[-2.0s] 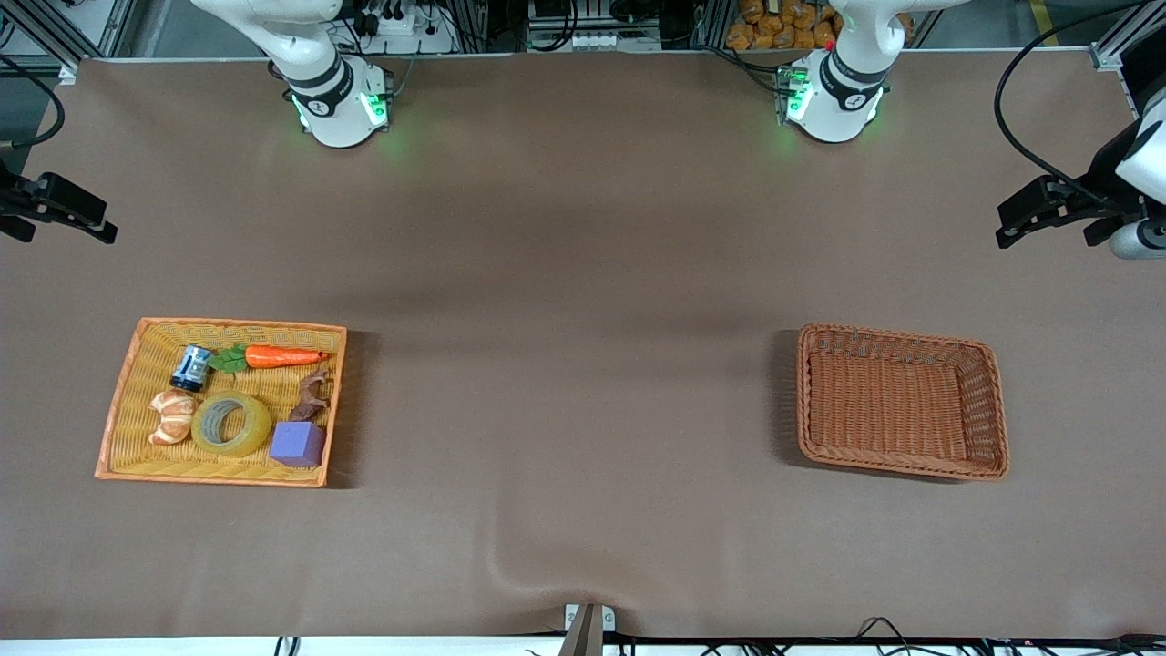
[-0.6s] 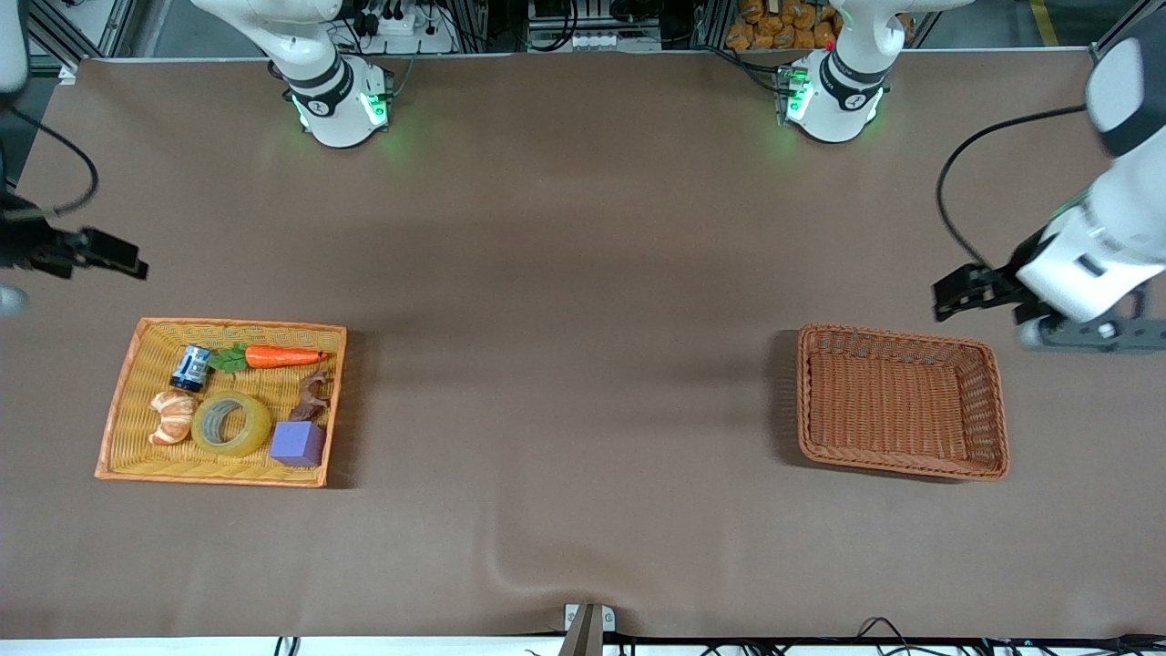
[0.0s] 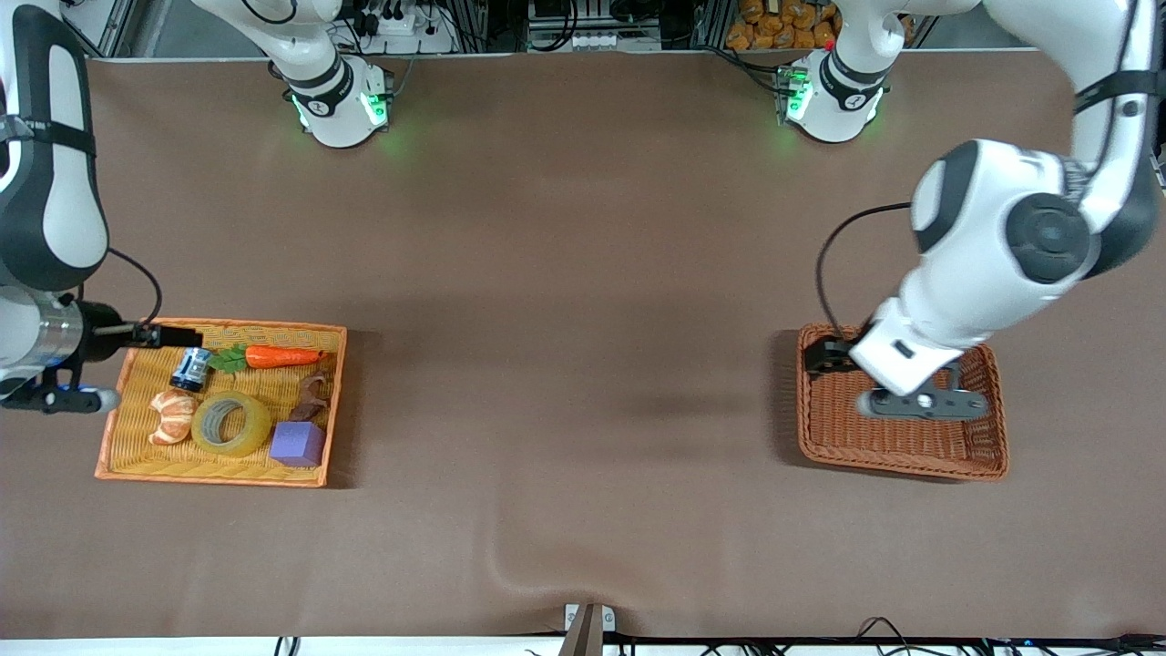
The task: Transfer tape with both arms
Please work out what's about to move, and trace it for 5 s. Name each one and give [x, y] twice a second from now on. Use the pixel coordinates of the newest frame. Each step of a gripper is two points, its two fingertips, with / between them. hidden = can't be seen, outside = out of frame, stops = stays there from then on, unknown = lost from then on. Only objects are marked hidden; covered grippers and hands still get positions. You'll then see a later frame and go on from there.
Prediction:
yellow tape roll: [231, 425] [231, 425] [231, 425] [231, 425] [232, 425] [238, 422] [247, 415] [254, 427] [299, 440] [415, 422] [512, 384]
robot's left gripper: [812, 375]/[876, 377] [775, 379]/[839, 377] [801, 388]/[865, 385] [831, 390]/[896, 386] [836, 387]/[901, 382] [838, 384]/[903, 379] [837, 383]/[902, 378] [833, 380]/[899, 376] [818, 368]/[886, 367] [829, 368]/[897, 366] [830, 367]/[898, 366]
robot's right gripper: [141, 336]/[197, 339] [124, 386]/[179, 391] [171, 402]/[219, 408] [184, 404]/[230, 410] [197, 407]/[242, 412] [216, 411]/[232, 413] [215, 409]/[226, 410] [200, 419]/[212, 419] [269, 432]/[281, 435] [388, 409]/[400, 414] [479, 369]/[491, 374]

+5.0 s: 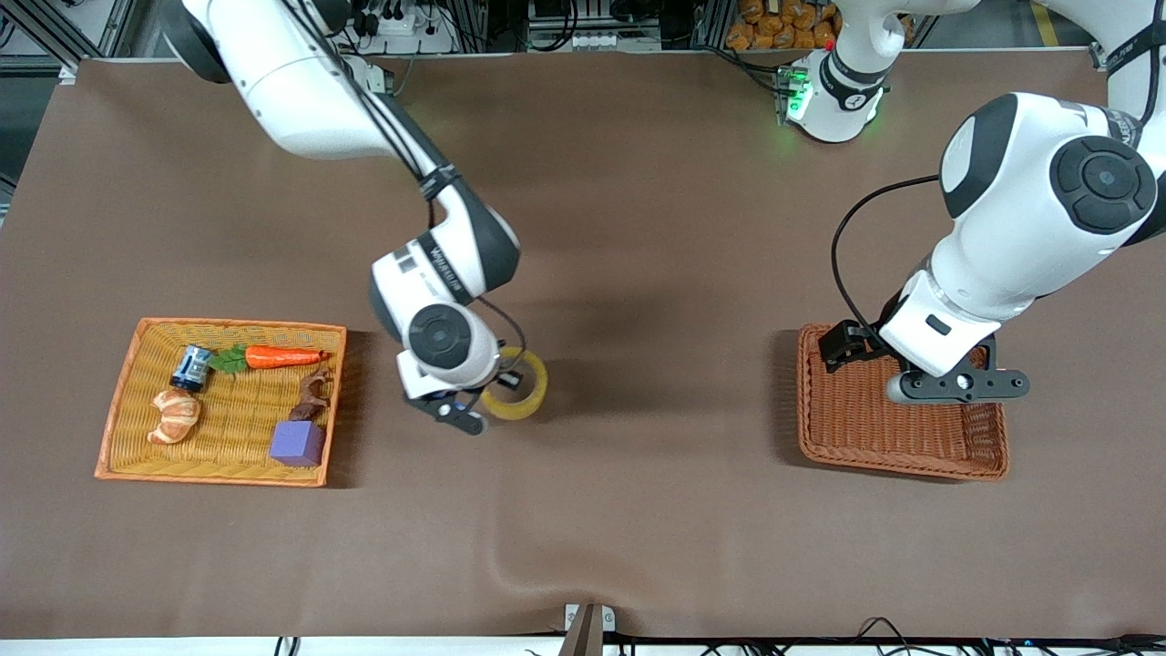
yellow tape roll: [512, 384] [544, 382] [532, 403] [532, 403] [532, 403] [532, 403] [532, 403] [532, 403] [535, 405] [545, 413] [657, 425]
robot's left gripper: [830, 367]/[898, 366] [830, 367]/[898, 366] [831, 367]/[899, 366] [816, 362]/[883, 363] [698, 351]/[760, 359] [579, 360]/[633, 363] [565, 386]/[615, 383] [533, 389]/[580, 386] [549, 398]/[564, 397] [549, 399]/[562, 400] [667, 442]/[681, 442]
robot's right gripper: [479, 369]/[491, 374] [514, 368]/[526, 373] [493, 367]/[535, 387] [436, 390]/[481, 414] [298, 402]/[351, 415] [210, 389]/[263, 394] [205, 346]/[260, 349] [150, 310]/[212, 307] [101, 282]/[169, 277] [60, 254]/[130, 252] [53, 257]/[123, 256]

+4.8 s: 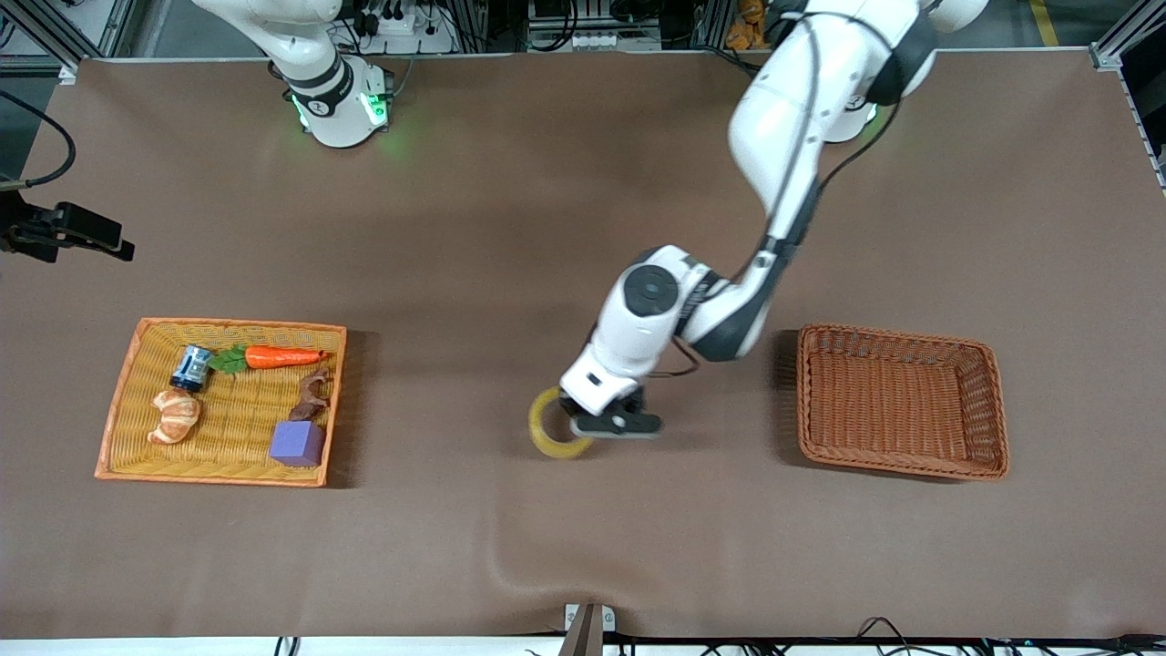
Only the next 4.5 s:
yellow tape roll: [563, 423] [763, 427] [911, 412] [909, 410] stops
robot's left gripper: [586, 424]/[599, 425] [792, 430]/[807, 430] [948, 412]/[963, 413] [955, 421]/[969, 422] [937, 418]/[950, 418] [928, 403]/[963, 402] [991, 369]/[1064, 370] [1019, 301]/[1103, 301] [1013, 257]/[1096, 255] [1016, 244]/[1100, 241]

